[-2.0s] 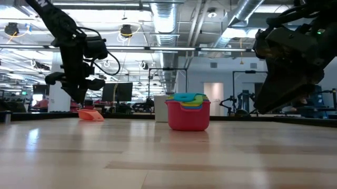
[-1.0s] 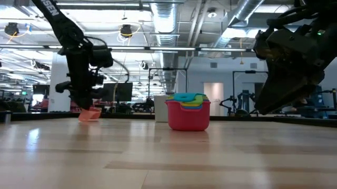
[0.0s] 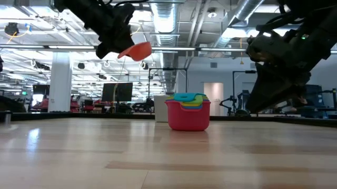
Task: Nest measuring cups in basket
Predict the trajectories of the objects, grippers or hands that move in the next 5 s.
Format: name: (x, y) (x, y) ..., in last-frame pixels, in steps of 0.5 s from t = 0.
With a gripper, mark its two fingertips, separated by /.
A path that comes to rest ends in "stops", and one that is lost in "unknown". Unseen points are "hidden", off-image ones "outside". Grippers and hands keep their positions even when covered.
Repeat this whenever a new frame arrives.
orange measuring cup: (137, 51) (152, 47) (165, 48) (182, 61) (187, 79) (189, 96) (190, 100) (186, 100) stops
robot's left gripper: (140, 58)/(140, 57) (155, 56)/(155, 56) (168, 58)/(168, 58) (180, 71)/(180, 71) (178, 82)/(180, 80) (178, 85)/(180, 83) (153, 97)/(153, 96) (165, 91)/(166, 91) (160, 98)/(161, 97) (167, 99)/(167, 98) (105, 65)/(106, 65)
robot's right gripper: (246, 108)/(251, 112) (243, 106)/(248, 109) (247, 110)/(251, 112) (248, 111)/(252, 113) (250, 112)/(254, 114) (250, 112)/(254, 114) (219, 96)/(224, 102) (192, 100)/(197, 106) (194, 100)/(199, 106) (193, 99)/(198, 105) (214, 105)/(215, 112)

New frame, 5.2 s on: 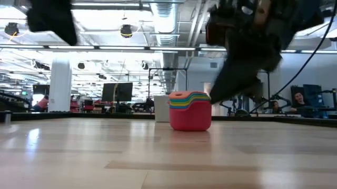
purple measuring cup: hidden hidden hidden hidden hidden (40, 95) (125, 70) (169, 62) (179, 68) (185, 75) (184, 84)
robot's left gripper: (77, 44)/(77, 44) outside outside outside outside (55, 97)/(55, 97) (146, 62)/(146, 62) (184, 64)/(184, 64) (194, 69)/(194, 69) (195, 71)/(194, 71) (196, 82)/(192, 85)
robot's right gripper: (212, 97)/(212, 105) (225, 60)/(222, 70) (224, 61)/(222, 70) (223, 60)/(221, 69) (222, 63)/(220, 72) (242, 75)/(240, 82) (261, 80)/(258, 87) (264, 82)/(262, 88) (264, 89)/(262, 93) (260, 91)/(259, 95) (262, 91)/(260, 95)

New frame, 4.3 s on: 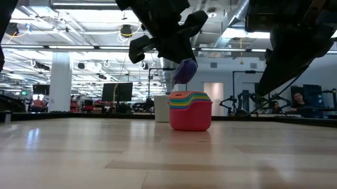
orange measuring cup: (186, 100) (185, 100) (184, 100) (183, 100) (182, 99) (180, 99) (176, 99) (171, 91) (170, 64) (188, 75) (176, 79)
purple measuring cup: (185, 71) (184, 80) (184, 89) (183, 94) (181, 94) (178, 93) (174, 93) (170, 85) (168, 58) (188, 71) (177, 74)
pink measuring cup with nested colorful cups: (190, 113) (187, 113) (184, 112) (182, 112) (183, 112) (182, 112) (179, 110) (173, 97) (170, 71) (188, 79) (175, 83)
robot's left gripper: (195, 68)/(195, 68) (194, 84)/(193, 84) (191, 81)/(183, 86) (153, 73)/(147, 73) (140, 61)/(138, 59) (140, 63)/(137, 61) (140, 63)/(138, 62) (139, 64)/(137, 62) (135, 72)/(134, 72) (138, 74)/(139, 75) (139, 78)/(140, 78)
robot's right gripper: (260, 91)/(259, 95) (261, 91)/(260, 95) (253, 88)/(253, 93) (209, 78)/(217, 89) (193, 86)/(205, 111) (172, 81)/(181, 112) (170, 91)/(175, 106) (168, 81)/(171, 92) (174, 54)/(174, 62) (192, 64)/(193, 70) (184, 69)/(183, 75)

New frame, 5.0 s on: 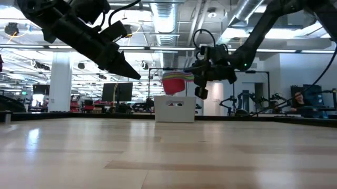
orange measuring cup: (176, 79) (177, 88) (177, 98) (178, 101) (180, 103) (180, 104) stops
purple measuring cup: (177, 74) (179, 84) (180, 93) (180, 96) hidden hidden hidden hidden hidden hidden hidden
pink measuring cup with nested colorful cups: (175, 83) (176, 93) (176, 102) (177, 105) (181, 106) (183, 107) stops
robot's left gripper: (139, 78)/(140, 78) (135, 83)/(137, 83) (135, 82)/(136, 83) (131, 88)/(132, 88) (126, 94)/(127, 94) (126, 94)/(127, 94) (125, 65)/(126, 64) (114, 37)/(114, 37) (101, 30)/(101, 29) (101, 36)/(101, 36) (100, 45)/(100, 45)
robot's right gripper: (184, 69)/(183, 75) (184, 84)/(183, 90) (182, 88)/(183, 96) (184, 86)/(185, 97) (190, 96)/(193, 104) (189, 96)/(191, 103) (187, 85)/(192, 93) (180, 44)/(182, 52) (225, 6)/(223, 12) (255, 24)/(255, 24) (263, 41)/(262, 41)

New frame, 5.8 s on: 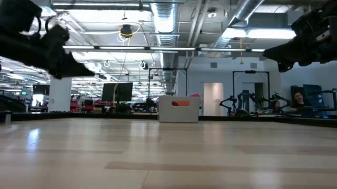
robot's left gripper: (93, 76)/(93, 76) (91, 47)/(91, 47) stops

